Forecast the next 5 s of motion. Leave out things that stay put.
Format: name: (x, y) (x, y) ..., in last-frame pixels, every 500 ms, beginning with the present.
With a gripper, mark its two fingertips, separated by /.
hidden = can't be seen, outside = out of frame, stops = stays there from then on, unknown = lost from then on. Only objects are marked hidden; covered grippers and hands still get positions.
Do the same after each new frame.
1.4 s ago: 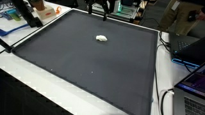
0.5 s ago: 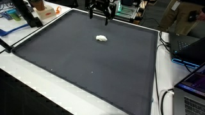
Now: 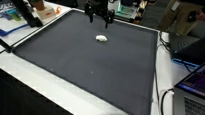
gripper: (92, 22)/(105, 27) (90, 21)/(104, 27) (87, 26)/(101, 30) (88, 28)/(101, 31) (87, 27)/(99, 33) (88, 31)/(99, 37) (89, 34)/(100, 40) (89, 34)/(100, 40) (89, 33)/(99, 38) (89, 34)/(99, 39) (89, 35)/(98, 41)

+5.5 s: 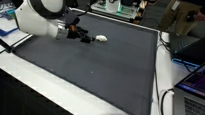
gripper: (87, 32)/(94, 39) (93, 31)/(97, 39) (94, 28)/(94, 35) (96, 23)/(94, 30) (97, 22)/(94, 30) (97, 23)/(93, 30) (95, 24)/(92, 32) (92, 25)/(89, 33) (90, 25)/(88, 33) (93, 26)/(94, 34) (97, 28)/(104, 35)

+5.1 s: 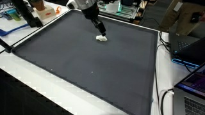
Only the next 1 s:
gripper: (97, 27)/(104, 35) (96, 26)/(106, 34) (105, 24)/(118, 31)

